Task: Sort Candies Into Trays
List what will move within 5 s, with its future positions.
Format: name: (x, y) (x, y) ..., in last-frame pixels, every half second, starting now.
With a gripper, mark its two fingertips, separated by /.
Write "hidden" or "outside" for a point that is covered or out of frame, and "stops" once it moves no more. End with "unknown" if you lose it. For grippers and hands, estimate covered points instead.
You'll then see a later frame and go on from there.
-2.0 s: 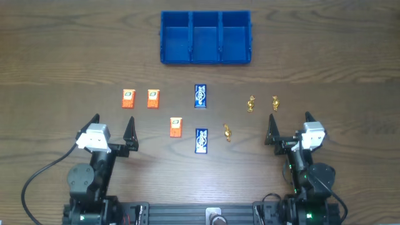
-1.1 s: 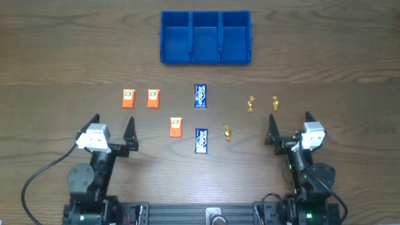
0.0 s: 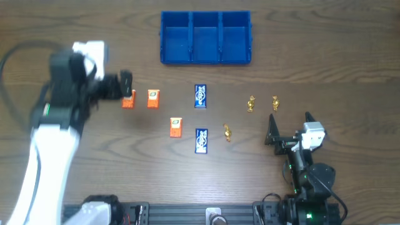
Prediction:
robot's left gripper: (102, 67)/(135, 70) (122, 83)/(148, 87) (116, 90)/(142, 92) (117, 90)/(142, 92) (124, 91)/(143, 94) (127, 92)/(139, 93) (128, 92)/(138, 93) (128, 92)/(137, 93) (134, 84)/(143, 86) (154, 4)/(166, 6) (178, 16)/(188, 16)

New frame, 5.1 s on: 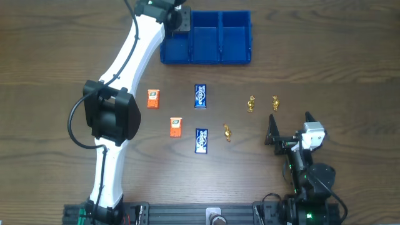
orange Tic Tac box: (153, 99) (153, 99) (153, 99) hidden hidden hidden (154, 99) (155, 91) hidden hidden (177, 48)
robot's left gripper: (178, 15)/(188, 15) (172, 17)/(191, 18) (140, 19)/(176, 20) (146, 96)/(174, 96) (148, 95)/(171, 94) (147, 94)/(167, 93) (153, 93)/(163, 93) (155, 90)/(164, 90) (161, 8)/(173, 8) (174, 25)/(184, 25) (165, 18)/(192, 19)

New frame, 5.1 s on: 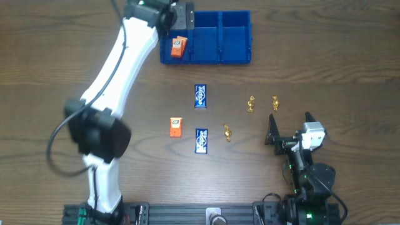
orange Tic Tac box: (176, 128) (176, 128) (176, 128) hidden hidden hidden hidden (177, 46) stops
robot's left gripper: (162, 9)/(193, 11) (167, 101)/(196, 104) (166, 120)/(193, 120) (171, 124)/(191, 124) (178, 123)/(187, 122) (174, 54)/(185, 53) (173, 20)/(183, 19) (169, 25)/(193, 25) outside (59, 27)/(107, 28) (78, 88)/(118, 93)

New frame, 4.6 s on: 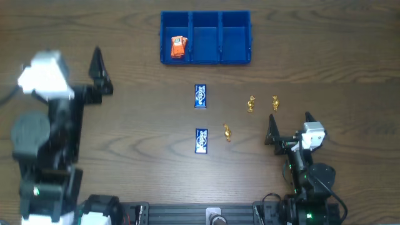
robot's left gripper: (54, 43)/(103, 45) (81, 96)/(121, 101) (103, 110)/(136, 117) stops
robot's right gripper: (273, 113)/(306, 112) (273, 113)/(306, 112) (273, 113)/(306, 112) (273, 113)/(306, 112) (275, 111)/(310, 105) (281, 92)/(322, 82) (211, 104)/(243, 98) (185, 135)/(216, 131) (189, 139)/(218, 137) (188, 141)/(216, 139) (196, 139)/(207, 139)

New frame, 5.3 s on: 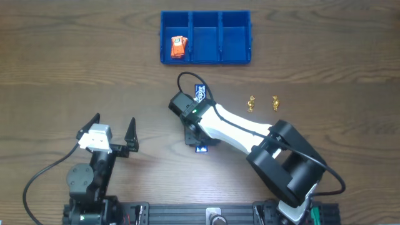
blue Eclipse mint pack: (202, 140) (206, 112) hidden hidden (202, 49) hidden (202, 49) stops
robot's right gripper: (196, 137)/(205, 137) (204, 72)/(215, 72) (203, 16)/(213, 16) (201, 23)/(211, 22) (190, 29)/(220, 27) (185, 64)/(216, 61) (187, 89)/(215, 86) (190, 95)/(215, 92) (198, 94)/(204, 94) (201, 67)/(209, 67) outside

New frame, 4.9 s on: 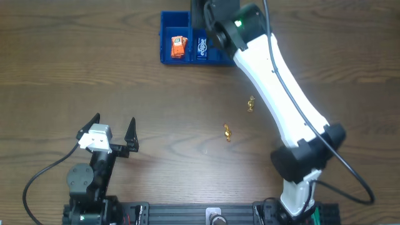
robot's right gripper: outside (198, 23)/(206, 23) (192, 21)/(210, 21) (191, 34)/(221, 32) (208, 82)/(240, 80) (220, 129)/(248, 130) (215, 130)/(240, 130) (223, 130)/(231, 130) (225, 129)/(229, 129) (241, 32)/(246, 33) (238, 26)/(241, 26)

